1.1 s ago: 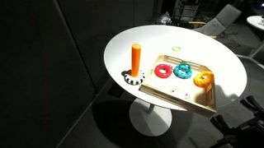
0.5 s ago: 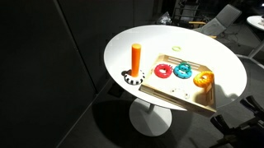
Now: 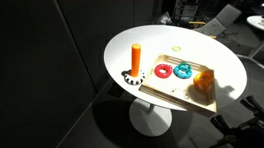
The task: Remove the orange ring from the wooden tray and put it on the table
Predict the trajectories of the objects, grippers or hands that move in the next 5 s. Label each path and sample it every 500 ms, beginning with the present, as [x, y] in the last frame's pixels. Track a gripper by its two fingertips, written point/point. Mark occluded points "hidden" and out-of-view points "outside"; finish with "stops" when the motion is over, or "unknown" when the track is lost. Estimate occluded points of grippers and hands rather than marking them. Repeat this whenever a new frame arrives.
orange ring: [204, 79] [204, 79] [204, 79] [204, 79] [204, 79] [204, 79] [204, 79] [204, 79] [202, 78] [200, 77] [201, 74]
gripper: outside outside/[253, 41] [261, 39]/[239, 46] [256, 43]/[234, 49] [238, 55]/[219, 59] [228, 68]/[210, 71] [221, 73]/[205, 76] [217, 73]/[200, 77] [212, 74]/[200, 77] [207, 74]/[202, 75] [206, 70]/[202, 71]

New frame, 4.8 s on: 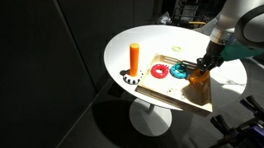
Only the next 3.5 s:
orange ring: [199, 76] [204, 69] [209, 62] [211, 59] [209, 64] [207, 67] stops
gripper: [206, 73]/[202, 74] [208, 63]/[204, 63] [214, 55]/[210, 55] [221, 57]/[216, 57] [227, 59]/[211, 61] [226, 62]/[209, 64] [240, 54]/[222, 59] [258, 29]/[238, 35]

